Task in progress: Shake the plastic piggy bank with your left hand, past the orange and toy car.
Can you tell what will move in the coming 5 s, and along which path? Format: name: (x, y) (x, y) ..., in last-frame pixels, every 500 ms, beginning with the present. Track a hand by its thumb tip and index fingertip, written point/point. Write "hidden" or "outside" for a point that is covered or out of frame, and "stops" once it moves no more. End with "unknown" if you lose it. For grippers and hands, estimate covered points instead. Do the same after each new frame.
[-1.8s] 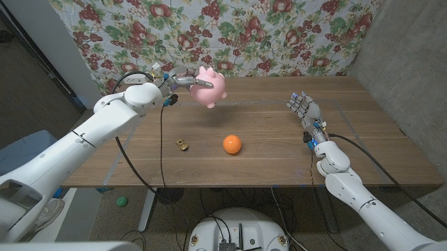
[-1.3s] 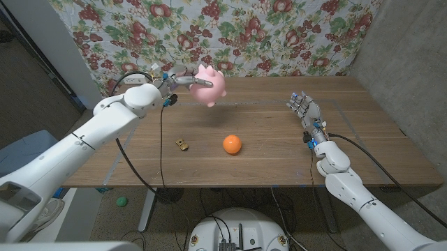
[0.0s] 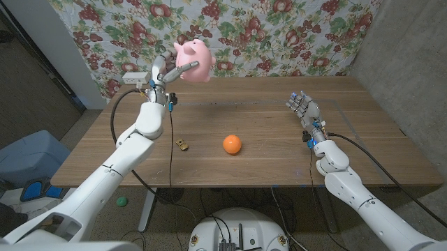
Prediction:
pink plastic piggy bank: (194, 61) (198, 69) (202, 77) (204, 83) (204, 82) (201, 75) (197, 65) (196, 64) (199, 72) (203, 82) (204, 86)
left robot hand: (198, 63)/(181, 53) (202, 69)/(186, 60) (206, 76)/(191, 67) (209, 81)/(195, 72) (209, 80)/(195, 71) (206, 74)/(191, 66) (201, 66)/(184, 57) (199, 65)/(182, 56) (203, 71)/(188, 63) (208, 80)/(195, 73) (209, 83)/(197, 75)

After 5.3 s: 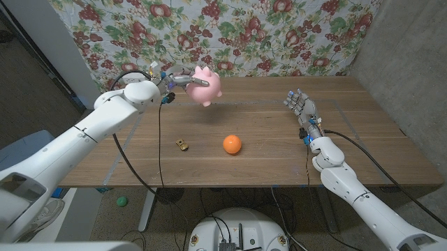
pink plastic piggy bank: (203, 86) (199, 73) (197, 66) (199, 70) (202, 74) (204, 81) (206, 90) (205, 87) (200, 73) (197, 70) (195, 68)
left robot hand: (209, 84)/(197, 76) (204, 72)/(189, 64) (201, 66)/(184, 58) (204, 70)/(187, 61) (207, 74)/(191, 65) (209, 81)/(195, 71) (211, 90)/(200, 79) (211, 87)/(198, 76) (205, 75)/(189, 64) (202, 71)/(185, 60) (199, 70)/(182, 60)

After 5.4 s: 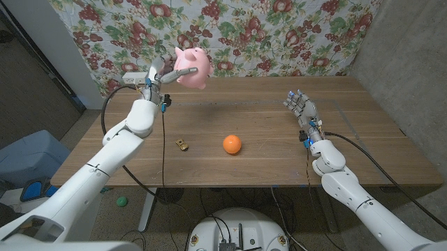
pink plastic piggy bank: (193, 68) (195, 77) (197, 85) (195, 90) (190, 92) (184, 95) (180, 99) (177, 103) stops
left robot hand: (197, 70)/(180, 60) (200, 78)/(184, 68) (203, 86)/(189, 75) (202, 90)/(189, 79) (199, 93)/(185, 81) (195, 94)/(181, 84) (190, 97)/(178, 88) (188, 101)/(177, 92) (186, 103)/(176, 94) stops

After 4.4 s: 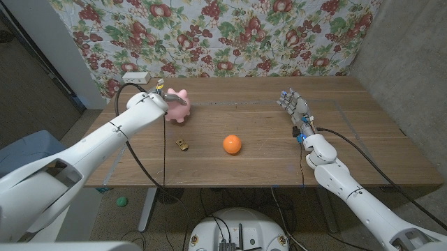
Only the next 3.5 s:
left robot hand: (186, 105)/(177, 95) (186, 105)/(177, 95) (186, 105)/(177, 96) (185, 105)/(177, 96) (183, 100)/(175, 94) (184, 92)/(177, 91) (182, 82)/(175, 81) (180, 72)/(173, 71)

